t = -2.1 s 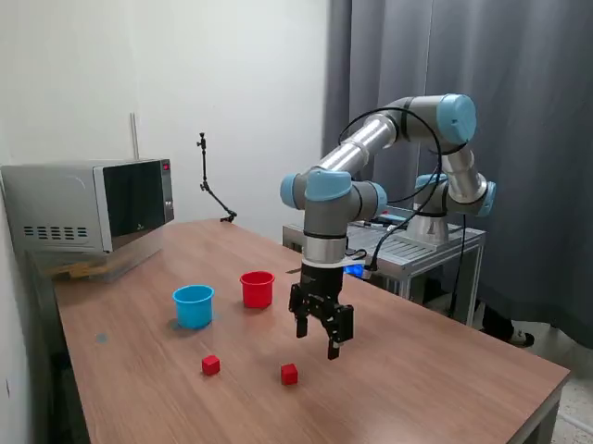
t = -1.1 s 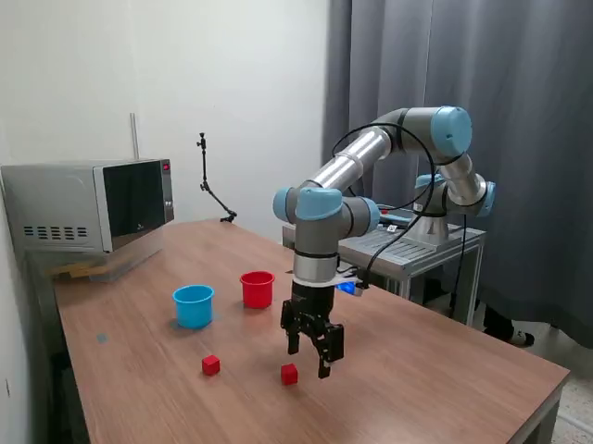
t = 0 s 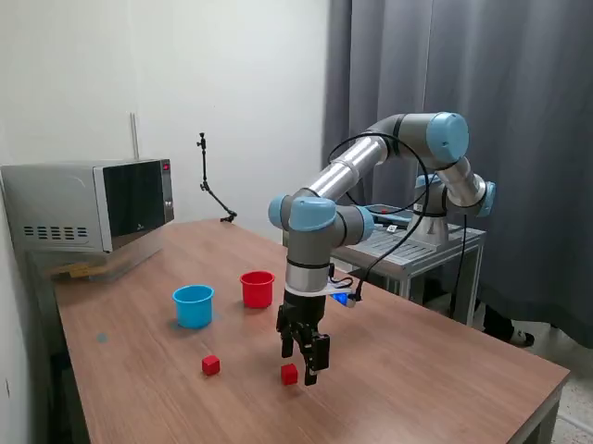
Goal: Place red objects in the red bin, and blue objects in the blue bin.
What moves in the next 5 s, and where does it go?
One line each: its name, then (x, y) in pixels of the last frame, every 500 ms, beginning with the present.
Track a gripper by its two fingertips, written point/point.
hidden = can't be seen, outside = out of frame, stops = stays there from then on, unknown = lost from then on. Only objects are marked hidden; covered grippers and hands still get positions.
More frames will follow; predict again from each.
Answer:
red cube: (289, 374) (289, 374) (289, 374) (289, 374) (289, 374) (289, 374) (290, 375) (290, 375) (286, 372) (262, 302) (255, 269)
gripper: (289, 357)/(311, 382) (287, 357)/(308, 382) (285, 356)/(306, 382) (281, 354)/(302, 380) (280, 355)/(300, 380) (281, 356)/(302, 381) (283, 357)/(303, 382) (293, 375)/(293, 375) (292, 374)/(292, 374) (259, 303)/(259, 303) (257, 270)/(257, 270)

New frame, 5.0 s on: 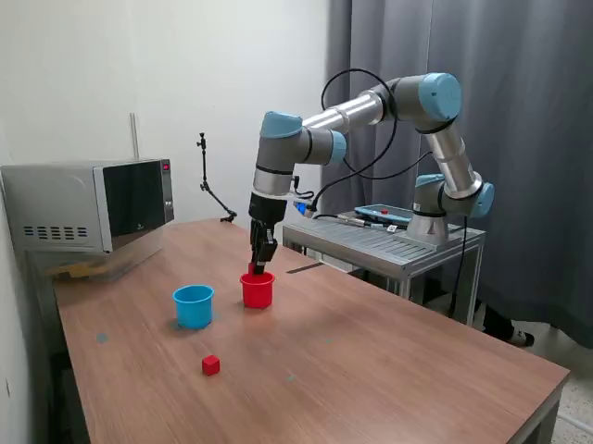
red cube: (255, 269) (264, 255) (270, 263) (275, 271) (262, 268) (258, 267) (259, 268) hidden hidden hidden hidden
gripper: (257, 270)/(257, 270) (265, 255)/(265, 255) (280, 258)/(280, 258) (276, 271)/(276, 271) (263, 270)/(263, 270) (260, 268)/(260, 268) (261, 269)/(261, 269) (262, 259)/(260, 270) (258, 265)/(259, 277) (263, 300)/(279, 315) (239, 297)/(264, 309)

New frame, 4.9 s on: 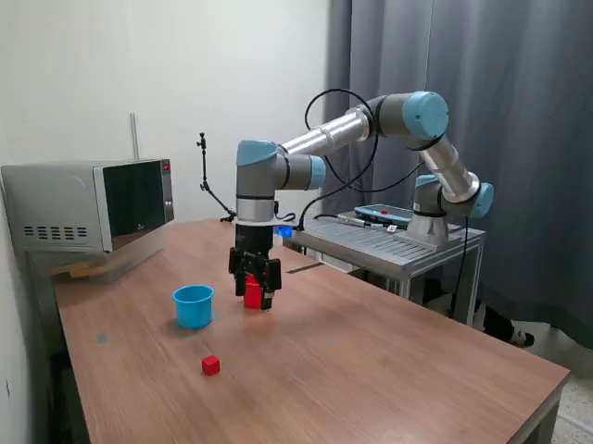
gripper: (242, 296)/(266, 308) (232, 311)/(259, 323) (224, 319)/(249, 332) (216, 321)/(236, 338) (210, 333)/(231, 350) (205, 338)/(227, 356) (204, 342)/(226, 359) (204, 344)/(226, 362) (202, 348)/(224, 366) stops

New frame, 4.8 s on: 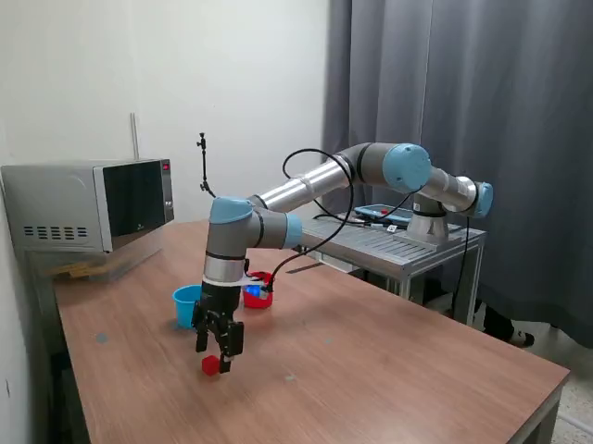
red cube: (210, 365) (210, 365) (210, 365) (210, 365) (210, 365) (210, 365) (210, 365) (208, 359) (213, 315) (238, 275) (260, 262)
gripper: (202, 351)/(224, 370) (203, 352)/(224, 370) (204, 354)/(225, 373) (203, 353)/(225, 372) (201, 352)/(223, 371) (202, 352)/(223, 371) (211, 367)/(211, 367) (209, 364)/(209, 364) (205, 309)/(205, 309) (241, 280)/(241, 280) (264, 250)/(264, 250)

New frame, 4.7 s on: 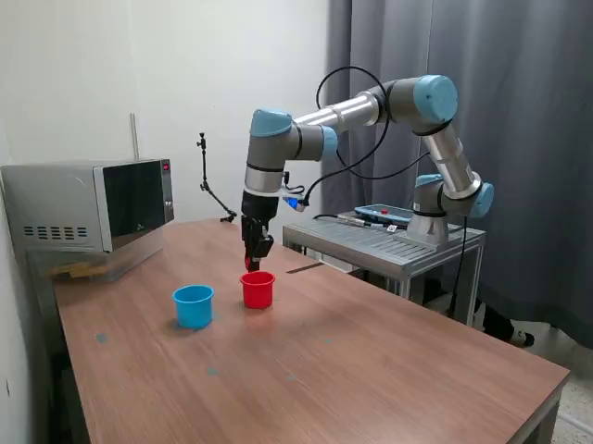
red cube: (251, 264) (267, 261) (282, 259) (279, 261) (271, 265) (262, 269) hidden hidden hidden hidden hidden
gripper: (251, 267)/(251, 267) (272, 247)/(272, 247) (286, 258)/(286, 258) (276, 259)/(276, 259) (260, 265)/(260, 265) (262, 272)/(262, 272) (262, 272)/(262, 272) (262, 272)/(262, 272) (261, 261)/(263, 275) (262, 232)/(265, 243) (289, 180)/(306, 187)

